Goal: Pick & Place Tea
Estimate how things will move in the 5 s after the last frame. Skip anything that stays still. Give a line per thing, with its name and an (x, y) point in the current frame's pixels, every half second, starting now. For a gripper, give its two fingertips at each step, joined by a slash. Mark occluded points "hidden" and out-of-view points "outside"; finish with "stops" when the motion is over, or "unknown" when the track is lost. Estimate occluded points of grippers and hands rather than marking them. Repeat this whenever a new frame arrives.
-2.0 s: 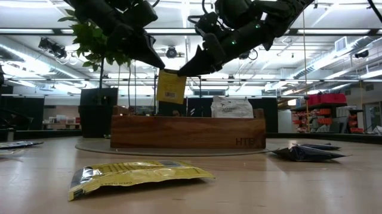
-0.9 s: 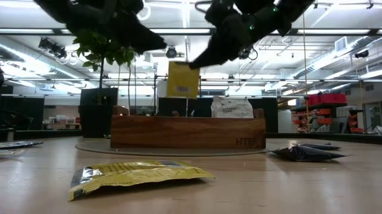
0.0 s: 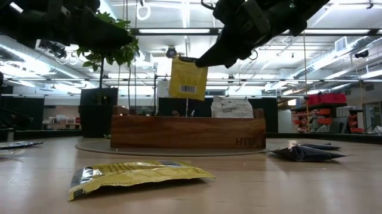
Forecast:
yellow tea packet: (188, 78) (189, 93) (189, 103) (189, 113) (190, 121) stops
yellow tea packet: (138, 177) (138, 177) (138, 177) (138, 177) (138, 177) (138, 177) (138, 177) (138, 177) (138, 177) (151, 174) (171, 169)
robot's left gripper: (132, 40)/(127, 34) (131, 38)/(125, 33) (131, 39)/(125, 33) (131, 40)/(125, 34) (130, 41)/(124, 34) (128, 55)/(118, 51) (135, 73)/(120, 77) (136, 91)/(111, 102) (122, 140)/(84, 159) (123, 153)/(86, 169) (109, 184)/(99, 188)
robot's right gripper: (197, 63)/(197, 63) (196, 76)/(196, 76) (194, 91)/(194, 91) (194, 93)/(194, 93) (187, 71)/(187, 73) (187, 52)/(187, 56) (200, 42)/(200, 46) (207, 25)/(205, 31) (210, 31)/(209, 38) stops

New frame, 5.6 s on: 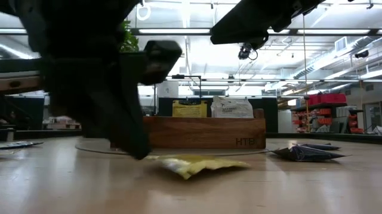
yellow tea packet: (196, 164) (207, 143) (224, 134) (233, 127) (241, 146) (245, 160) (245, 160) (247, 161) (255, 160) (260, 159) (263, 159)
robot's left gripper: (142, 151)/(142, 151) (163, 110)/(162, 110) (187, 98)/(187, 98) (203, 87)/(203, 88) (213, 85)/(213, 85) (204, 118)/(193, 121) (218, 147)/(188, 163) (211, 159)/(197, 165) (210, 157)/(210, 157) (213, 154)/(213, 154) (216, 151)/(216, 151)
robot's right gripper: (213, 32)/(212, 39) (248, 7)/(242, 17) (270, 60)/(260, 67) (306, 66)/(284, 78) (278, 115)/(258, 115) (297, 131)/(274, 132) (315, 149)/(292, 147) (313, 146)/(291, 145) (318, 136)/(291, 136) (284, 132)/(261, 122) (272, 172)/(247, 142)

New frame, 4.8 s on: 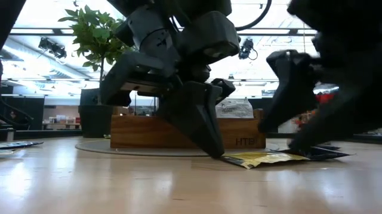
yellow tea packet: (263, 159) (263, 159) (263, 159) (264, 159) (265, 142) (262, 155) (261, 159) (261, 159) (261, 159) (263, 154) (234, 123)
robot's left gripper: (217, 151)/(217, 151) (214, 152)/(214, 152) (220, 149)/(219, 149) (205, 152)/(204, 152) (204, 148)/(204, 149) (196, 111)/(196, 111) (203, 61)/(203, 61) outside (104, 8)/(104, 8) stops
robot's right gripper: (287, 149)/(258, 131) (271, 170)/(249, 139) (277, 193)/(256, 170) (270, 181)/(269, 181) (262, 136)/(262, 136) (253, 98)/(253, 98) (252, 130)/(241, 119) (244, 128)/(231, 113) (233, 155)/(219, 141) (239, 178)/(230, 168) (208, 142)/(208, 141)

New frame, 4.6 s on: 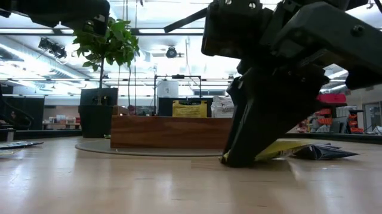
yellow tea packet: (264, 152) (227, 115) (178, 21) (164, 0) (147, 0) (140, 0) (139, 5) (143, 38) (143, 53) (151, 54) (158, 55)
robot's left gripper: (105, 6)/(105, 6) (105, 6)/(105, 6) (99, 4)/(99, 4) outside outside outside outside (126, 21)/(126, 21) (130, 35)/(130, 35) (142, 41)/(142, 41) (145, 37)/(145, 37)
robot's right gripper: (241, 181)/(235, 174) (188, 115)/(188, 115) (146, 1)/(146, 1) outside outside outside outside outside outside/(161, 14) (158, 10)/(162, 25) (158, 22)/(163, 35)

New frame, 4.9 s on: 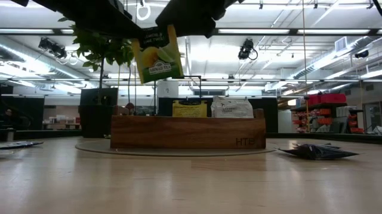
yellow tea packet: (157, 54) (162, 57) (165, 59) (168, 61) (176, 66) (180, 84) (185, 103) (188, 114) (190, 121) stops
robot's left gripper: (144, 36)/(144, 36) (151, 40)/(150, 39) (151, 37)/(150, 37) (146, 12)/(140, 6) (103, 9)/(93, 1) (91, 11)/(80, 3) (91, 11)/(81, 3) (91, 11)/(80, 4) (91, 13)/(80, 5) (68, 60)/(55, 52) (51, 107)/(31, 97)
robot's right gripper: (158, 22)/(163, 34) (162, 29)/(165, 39) (164, 35)/(164, 35) (170, 40)/(170, 40) (188, 37)/(188, 37) (197, 72)/(197, 72) (189, 82)/(189, 82) (191, 91)/(191, 91) (187, 86)/(188, 86) (183, 69)/(184, 70) (181, 60)/(182, 62)

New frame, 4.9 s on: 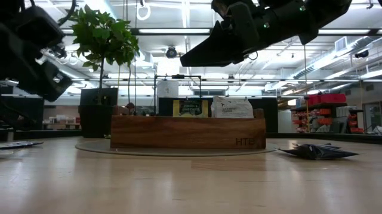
yellow tea packet: (3, 153) (3, 153) (4, 153) (6, 153) (10, 153) (18, 147) (50, 123) (104, 85) (155, 62) (175, 64) (186, 88)
robot's left gripper: (55, 93)/(38, 83) (38, 133)/(3, 124) (39, 154)/outside (36, 164)/(5, 168) (34, 164)/(34, 164) (47, 139)/(47, 139) (85, 100)/(85, 100) (113, 53)/(113, 53) (156, 37)/(156, 37) (177, 40)/(177, 40) (193, 68)/(193, 68)
robot's right gripper: (181, 60)/(182, 62) (181, 60)/(182, 62) (182, 61)/(183, 63) (182, 62)/(183, 64) (182, 62)/(183, 64) (182, 62)/(183, 64) (186, 46)/(186, 49) (199, 43)/(199, 46) (213, 30)/(213, 32) (222, 29)/(224, 29) (229, 30)/(231, 30)

